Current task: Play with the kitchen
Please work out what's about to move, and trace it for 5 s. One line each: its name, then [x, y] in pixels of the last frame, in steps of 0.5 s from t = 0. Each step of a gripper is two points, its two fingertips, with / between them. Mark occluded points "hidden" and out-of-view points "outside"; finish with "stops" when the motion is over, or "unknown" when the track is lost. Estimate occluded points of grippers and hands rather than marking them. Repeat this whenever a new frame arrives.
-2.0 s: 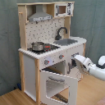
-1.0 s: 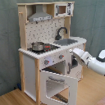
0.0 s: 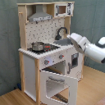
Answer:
gripper: [68, 36]/[71, 42] [65, 31]/[68, 38] [63, 31]/[66, 39] [61, 29]/[65, 37] [61, 27]/[65, 36] [60, 26]/[65, 35] [59, 28]/[65, 36] [59, 31]/[65, 38] [58, 32]/[66, 38] [57, 33]/[65, 38] [57, 35]/[65, 39]

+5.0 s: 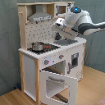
gripper: [57, 35]/[65, 39] [56, 37]/[65, 40] [56, 39]/[65, 42] [55, 39]/[64, 42] [54, 40]/[62, 41] [52, 40]/[61, 42] [50, 41]/[59, 42] [49, 43]/[58, 44] [48, 44]/[57, 44] [48, 44]/[57, 44] [49, 48]/[58, 47]

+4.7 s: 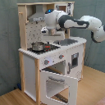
small steel pot: [38, 47] [37, 47] [37, 47] [37, 47] [37, 47] [37, 47] [37, 47] [37, 47] [37, 47] [37, 45] [39, 41]
gripper: [49, 44]/[58, 44] [49, 48]/[58, 47] [53, 47]/[53, 47] [52, 46]/[52, 46] [49, 44]/[50, 44] [44, 43]/[54, 45] [42, 41]/[51, 43] [39, 43]/[48, 45] [37, 46]/[46, 47] [43, 45]/[43, 45] [46, 41]/[46, 41]

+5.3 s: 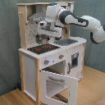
small steel pot: [42, 39] [46, 38] [49, 38] [53, 37] [56, 36] [59, 37] [62, 38] [65, 38] [67, 39] [70, 38] [73, 38]
gripper: [48, 40]/[48, 40] [52, 39]/[52, 39] [56, 37]/[56, 37] [59, 36]/[59, 36] [62, 36]/[62, 36] [65, 36]/[65, 36] [67, 37]/[67, 37] [70, 37]/[70, 37] [73, 38]/[73, 38] [76, 38]/[76, 38] [78, 38]/[78, 38]

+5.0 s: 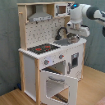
small steel pot: [73, 38] [75, 37] [77, 37] [74, 37] [72, 37] [68, 38] [65, 39] [63, 40] [63, 41] [63, 42] [64, 43]
gripper: [78, 38]/[78, 38] [81, 38]/[81, 38] [82, 37]/[82, 37] [78, 37]/[78, 37] [74, 38]/[74, 38] [72, 40]/[72, 40] [69, 41]/[69, 41] [66, 42]/[66, 42] [65, 42]/[65, 42] [66, 43]/[66, 43] [65, 44]/[66, 44]

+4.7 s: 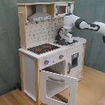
gripper: [66, 44]/[66, 44] [65, 43]/[67, 45] [65, 40]/[68, 43] [68, 36]/[71, 39] [67, 37]/[71, 40] [67, 37]/[72, 41] [69, 36]/[75, 40] [71, 36]/[78, 41] [72, 36]/[80, 43] [74, 36]/[83, 43] [76, 37]/[85, 44]

